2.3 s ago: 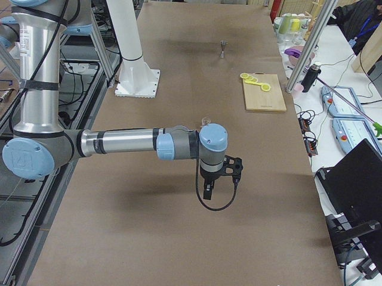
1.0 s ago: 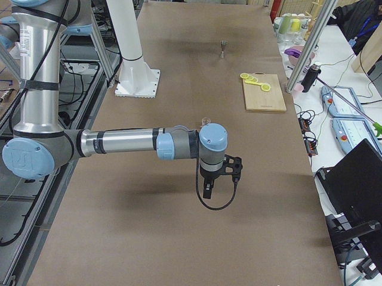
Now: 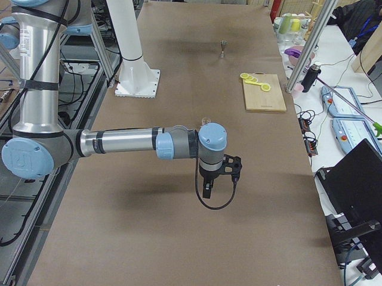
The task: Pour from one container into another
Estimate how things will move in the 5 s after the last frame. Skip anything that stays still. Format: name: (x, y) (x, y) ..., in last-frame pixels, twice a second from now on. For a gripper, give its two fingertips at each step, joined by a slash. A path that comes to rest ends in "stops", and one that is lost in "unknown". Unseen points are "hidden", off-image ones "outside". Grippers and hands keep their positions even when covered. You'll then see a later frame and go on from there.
robot's right gripper: (210, 175)/(207, 195) (210, 175)/(207, 195) (211, 175)/(208, 195) (212, 169)/(211, 189) (216, 161)/(217, 179) (218, 159)/(219, 177) (219, 155)/(221, 174) (222, 146)/(228, 163) (220, 137)/(229, 152) (221, 132)/(232, 146) (220, 125)/(233, 138)

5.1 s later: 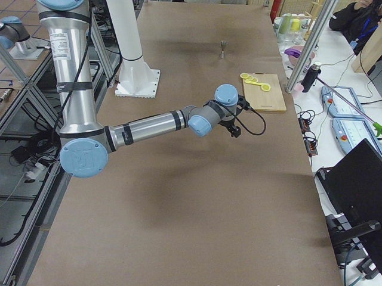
robot's left gripper: outside outside outside outside outside outside outside outside outside outside outside/(219, 4)
robot's right gripper: (220, 124)/(233, 136) (215, 119)/(230, 128) (210, 118)/(225, 125) (208, 120)/(224, 124) (204, 123)/(220, 125) (199, 124)/(215, 126) stops

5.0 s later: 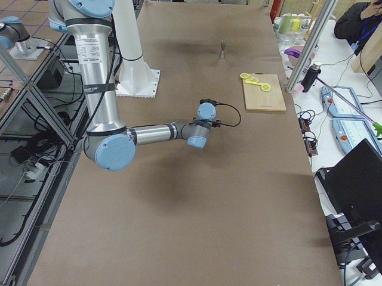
robot's left gripper: outside/(219, 3) (228, 3)/(220, 10) (227, 9)/(221, 16) (228, 9)/(221, 17) (226, 11)/(220, 19) (224, 15)/(217, 21) (223, 17)/(217, 24) (213, 23)/(209, 31) (210, 29)/(208, 36) (210, 35)/(210, 42) (212, 39)/(213, 46)
robot's right gripper: (199, 125)/(214, 126) (200, 124)/(215, 125) (201, 124)/(215, 126) (202, 124)/(213, 126) (202, 125)/(213, 126) (204, 124)/(212, 125) (208, 122)/(216, 123) (215, 123)/(223, 124) (217, 121)/(225, 122) (224, 113)/(232, 115) (226, 108)/(234, 110)

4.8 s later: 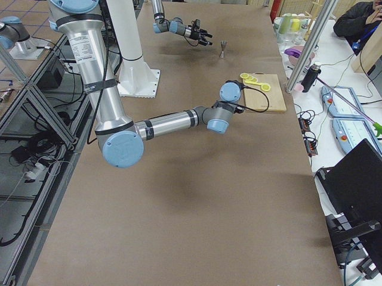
small clear glass cup: hidden hidden (227, 101) (226, 99) (225, 96) (224, 94) (224, 92) (223, 90) (223, 89) (222, 87) (221, 85)
robot's left gripper: (211, 38)/(212, 45) (216, 41)/(217, 48) (220, 45)/(222, 51) (221, 47)/(222, 53) (223, 49)/(224, 54) (225, 50)/(225, 53) (225, 50)/(226, 52) (224, 51)/(224, 52) (216, 53)/(216, 55) (216, 49)/(215, 50) (214, 49)/(213, 51)
robot's right gripper: (226, 109)/(234, 112) (225, 105)/(233, 107) (223, 99)/(232, 101) (223, 96)/(231, 97) (220, 93)/(229, 95) (219, 93)/(228, 95) (219, 93)/(228, 95) (220, 92)/(229, 93) (219, 86)/(228, 88) stops

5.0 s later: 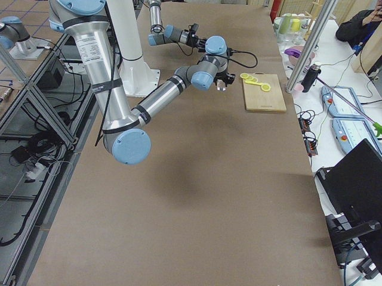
small clear glass cup: (221, 85) (220, 81) (219, 78) (217, 73) (215, 69) (213, 66) (212, 64) (212, 63) (213, 62) (214, 61) (215, 60)
robot's left gripper: (214, 49)/(214, 51) (211, 51)/(210, 53) (209, 55)/(208, 57) (210, 61)/(209, 63) (216, 64)/(215, 66) stops
robot's right gripper: (218, 84)/(226, 86) (217, 85)/(226, 86) (216, 79)/(224, 80) (214, 74)/(222, 75) (212, 70)/(220, 70) (209, 66)/(218, 66) (207, 65)/(215, 65) (207, 64)/(216, 65) (208, 63)/(216, 64) stops

